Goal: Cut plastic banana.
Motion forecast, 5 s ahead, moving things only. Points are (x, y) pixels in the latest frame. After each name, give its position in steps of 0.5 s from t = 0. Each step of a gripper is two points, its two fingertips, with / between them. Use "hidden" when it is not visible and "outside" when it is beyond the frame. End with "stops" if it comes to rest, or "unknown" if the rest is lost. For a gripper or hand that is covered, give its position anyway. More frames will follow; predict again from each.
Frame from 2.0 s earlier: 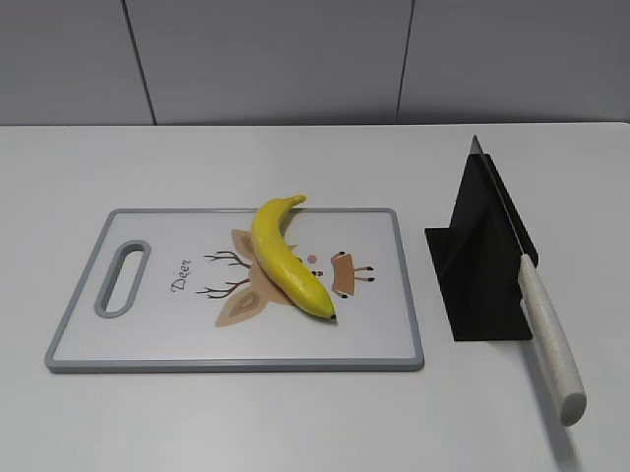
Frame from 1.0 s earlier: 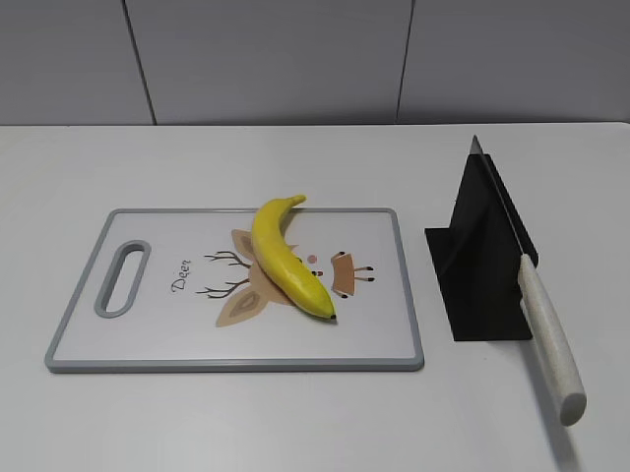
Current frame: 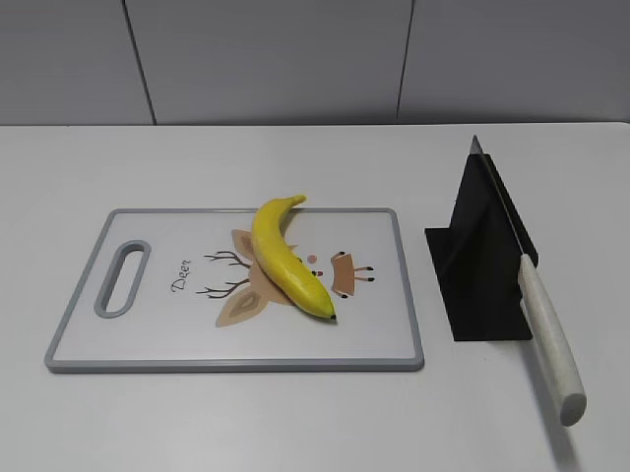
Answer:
knife with white handle: (533, 289) (533, 289) (533, 289) (533, 289) (533, 288) (535, 282) (539, 237) (522, 172) (457, 162) (388, 159) (343, 168)
robot's left gripper: outside outside outside outside outside outside outside outside outside outside (90, 85)/(99, 145)
robot's right gripper: outside outside outside (540, 366)/(607, 354) (510, 367)/(566, 359) (526, 364)/(548, 363) (538, 293)/(561, 292) (550, 231)/(572, 227) (515, 225)/(529, 212) (444, 191)/(451, 178) (419, 186)/(418, 172)

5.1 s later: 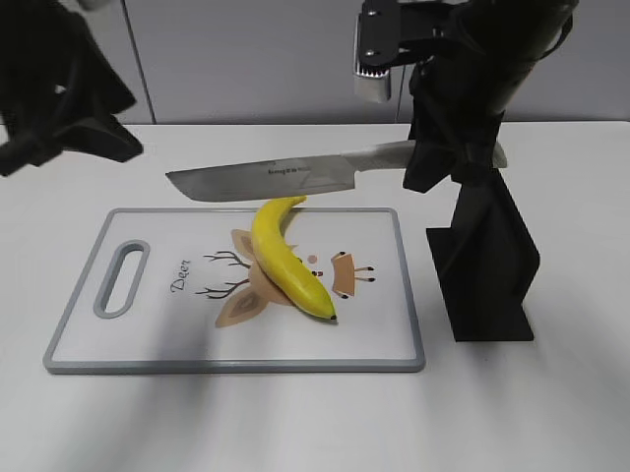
knife with white handle: (334, 171) (311, 162) (310, 168) (305, 215) (308, 204) (310, 194) (330, 181) (359, 168) (401, 149) (478, 121) (528, 138)
robot's left gripper: (138, 104)/(138, 162) (211, 154)/(208, 195) (218, 177)/(218, 178) (229, 227)/(229, 227) (235, 244)/(235, 244) (225, 216)/(225, 216) (227, 187)/(226, 200) (220, 101)/(228, 158) (115, 78)/(152, 120) outside/(48, 172) outside
robot's right gripper: (410, 187)/(409, 173) (382, 179)/(382, 165) (383, 188)/(383, 175) (378, 233)/(377, 221) (377, 259)/(377, 248) (381, 233)/(381, 221) (391, 206)/(391, 194) (413, 205)/(414, 193) (447, 175)/(457, 166) (507, 163)/(524, 155) (541, 182)/(564, 181)

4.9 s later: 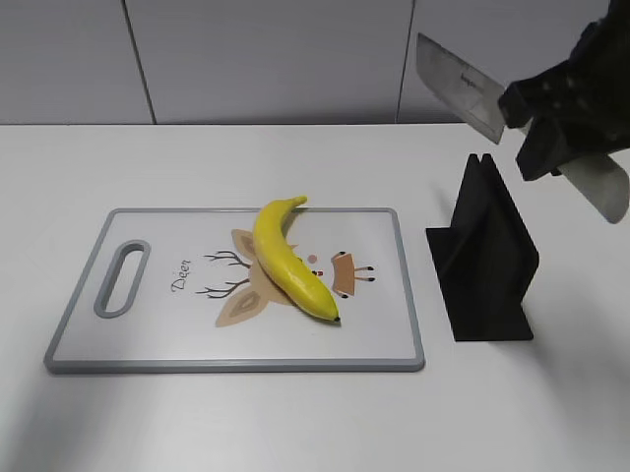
knife with white handle: (521, 126) (545, 172) (545, 195) (539, 197) (527, 211) (520, 224) (519, 230) stops
robot's right gripper: (530, 171)/(552, 169) (551, 220)/(574, 220) (547, 239)/(569, 239) (541, 240)/(564, 241) (522, 256)/(543, 256) (517, 261)/(541, 261) (508, 244)/(577, 241) (604, 250)/outside outside outside outside

